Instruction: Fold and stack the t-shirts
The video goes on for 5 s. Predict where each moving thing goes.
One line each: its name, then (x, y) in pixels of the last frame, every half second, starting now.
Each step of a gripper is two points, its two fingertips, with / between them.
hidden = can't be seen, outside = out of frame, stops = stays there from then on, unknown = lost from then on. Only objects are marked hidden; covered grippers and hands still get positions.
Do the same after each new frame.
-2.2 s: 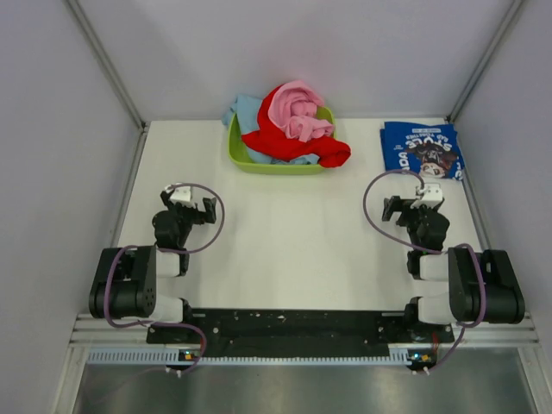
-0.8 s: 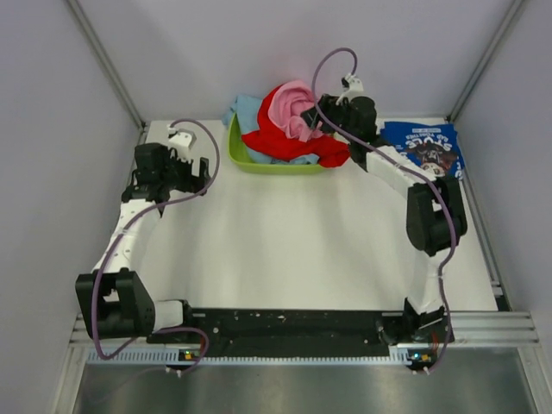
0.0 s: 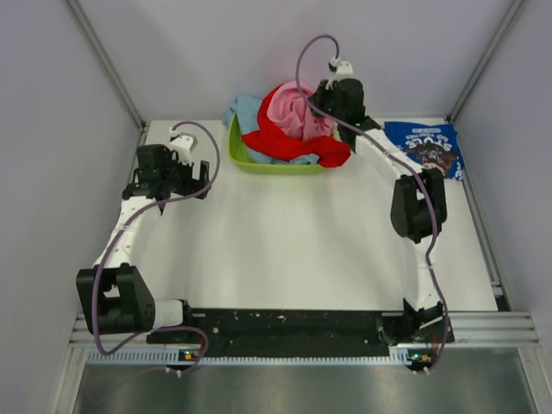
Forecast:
pink t-shirt: (298, 112) (322, 73) (311, 143) (260, 207) (263, 227) (280, 226) (280, 226) (280, 226) (280, 223) (285, 220) (293, 218)
robot's left gripper: (184, 178)/(210, 185) (184, 176)/(210, 185) (168, 173)/(197, 180) (156, 172)/(185, 178) (181, 187)/(202, 199) (188, 222)/(204, 234) (200, 223)/(215, 237) (214, 224)/(226, 239) (218, 225)/(218, 225) (197, 187)/(197, 187) (162, 185)/(162, 185)
robot's right gripper: (306, 100)/(306, 100) outside (288, 17)/(289, 16) (268, 96)/(268, 96) (338, 172)/(339, 172) (366, 160)/(378, 161) (313, 201)/(326, 198) (301, 228)/(310, 226) (312, 207)/(313, 207) (349, 148)/(349, 148) (425, 134)/(425, 134)

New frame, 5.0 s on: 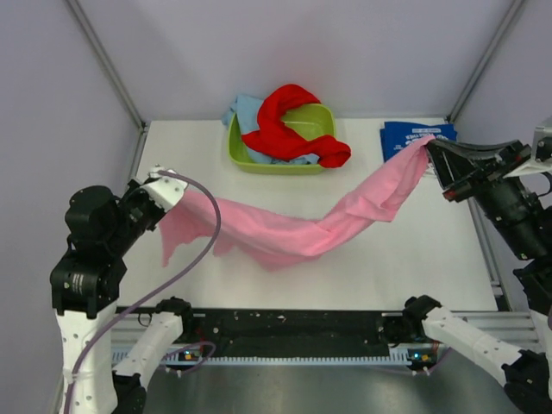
pink t-shirt: (293, 217) (297, 229) (297, 223) (296, 225) (299, 223) (298, 222) (290, 217) (273, 201) (322, 217) (301, 226) (297, 223)
robot's left gripper: (162, 185)/(162, 185) (206, 225)/(206, 225) (232, 242)/(236, 263) (194, 224)/(205, 241) (205, 242)/(208, 257) (212, 249)/(211, 269) (201, 233)/(201, 233) (156, 169)/(156, 169) (122, 178)/(122, 178) (75, 180)/(75, 180) (151, 166)/(151, 166)
robot's right gripper: (425, 134)/(426, 134) (379, 109)/(380, 108) (336, 136)/(353, 133) (303, 208)/(317, 193) (284, 284)/(285, 267) (284, 270)/(285, 264) (302, 232)/(302, 231) (387, 142)/(388, 142) (470, 132)/(471, 131) (480, 145)/(480, 144) (385, 122)/(386, 122)

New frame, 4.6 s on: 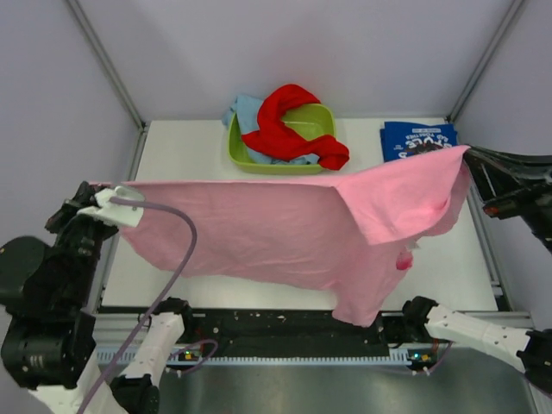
pink t-shirt: (302, 226) (295, 222) (291, 218) (290, 218) (290, 218) (290, 218) (290, 218) (290, 214) stops
robot's left gripper: (88, 179)/(88, 179) (166, 167)/(166, 167) (188, 163)/(188, 163) (177, 144)/(193, 156) (188, 189)/(198, 204) (193, 252)/(198, 272) (198, 270)/(198, 270) (188, 247)/(188, 247) (189, 238)/(189, 238) stops
robot's right gripper: (461, 142)/(462, 142) (381, 132)/(381, 132) (373, 140)/(373, 140) (362, 133)/(384, 131) (361, 201)/(382, 204) (362, 245)/(380, 250) (357, 281)/(373, 286) (354, 263)/(354, 263) (317, 221)/(332, 221) (334, 257)/(353, 260) (338, 268)/(339, 268)

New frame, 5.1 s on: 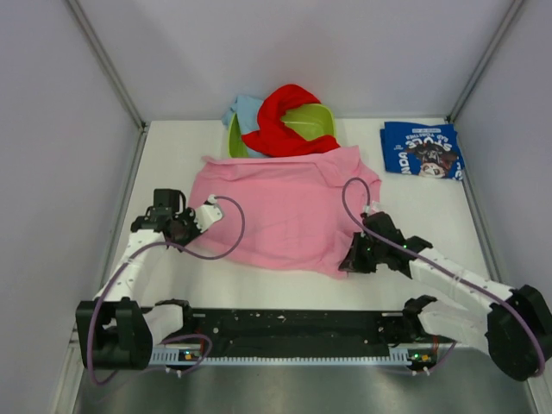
robot's left gripper: (189, 239)/(189, 239) (186, 256)/(186, 256) (192, 246)/(192, 246) (183, 211)/(192, 219) (198, 222)/(203, 237) (201, 228)/(201, 228) (195, 217)/(195, 217) (188, 208)/(197, 217) (193, 230)/(202, 253) (197, 237)/(202, 249) (189, 253)/(189, 253)
robot's right gripper: (340, 268)/(341, 268) (357, 275)/(358, 275) (350, 240)/(351, 240) (340, 227)/(340, 227) (337, 223)/(338, 223) (341, 220)/(341, 220) (347, 205)/(347, 205) (341, 198)/(358, 199) (369, 228)/(394, 240) (376, 241)/(388, 250) (388, 253)/(389, 254)

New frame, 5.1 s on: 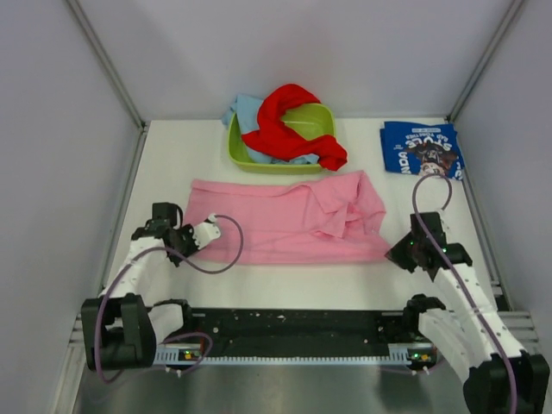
pink t-shirt: (288, 222) (286, 247) (286, 247) (286, 247) (286, 246) stops
robot's left gripper: (186, 256)/(186, 256) (169, 270)/(178, 288) (275, 221)/(275, 239) (344, 250)/(341, 271) (336, 245)/(336, 246) (309, 222)/(310, 227) (306, 218)/(310, 230) (318, 228)/(321, 237) (309, 222)/(313, 237) (217, 179)/(230, 203) (193, 183)/(202, 205)
robot's right gripper: (390, 256)/(390, 257) (384, 281)/(395, 293) (368, 252)/(368, 252) (363, 265)/(363, 266) (365, 264)/(365, 264) (369, 263)/(369, 263) (369, 241)/(369, 242) (365, 221)/(365, 221) (369, 205)/(373, 207) (365, 199)/(374, 203) (364, 203)/(371, 206)

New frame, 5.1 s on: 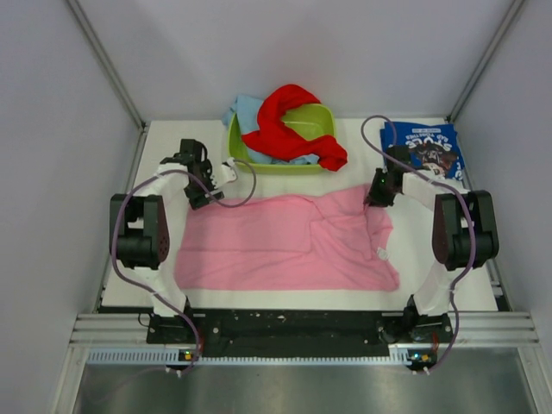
robot's left gripper: (193, 185)/(201, 206) (195, 192)/(199, 204) (193, 195)/(193, 195) (187, 192)/(187, 192) (184, 227)/(184, 227) (189, 222)/(193, 241) (307, 212)/(306, 227) (348, 248)/(343, 262) (345, 250)/(341, 262) (349, 248)/(346, 256) (348, 252)/(347, 257)
robot's right gripper: (365, 202)/(370, 204) (366, 201)/(367, 201) (370, 187)/(370, 187) (381, 172)/(382, 172) (381, 223)/(382, 223) (382, 232)/(382, 232) (375, 210)/(375, 210) (368, 211)/(368, 211) stops

